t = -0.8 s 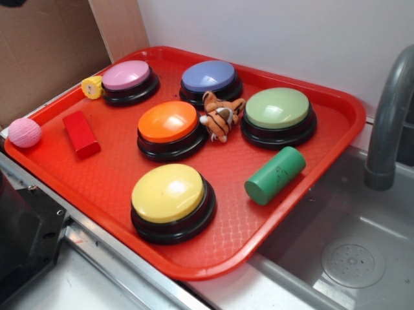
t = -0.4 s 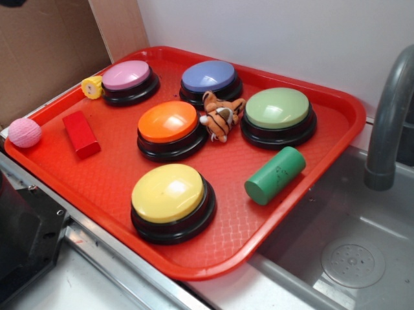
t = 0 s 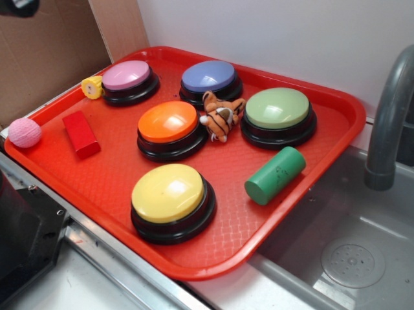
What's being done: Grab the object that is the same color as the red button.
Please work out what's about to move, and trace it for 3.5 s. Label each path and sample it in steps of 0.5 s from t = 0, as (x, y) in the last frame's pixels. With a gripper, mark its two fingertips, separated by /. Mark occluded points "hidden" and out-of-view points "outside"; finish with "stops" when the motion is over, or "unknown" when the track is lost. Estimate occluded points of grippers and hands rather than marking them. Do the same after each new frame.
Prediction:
red rectangular block: (82, 134) (82, 134) (82, 134) (82, 134) (81, 135) (84, 114) (89, 79) (92, 52)
robot's right gripper: outside/(31, 12) (4, 49)/(55, 39) (15, 89)/(66, 74) (43, 126)/(89, 112) (68, 142)/(109, 123) (74, 141)/(108, 126) (81, 94)/(115, 84) (99, 48)/(129, 45)

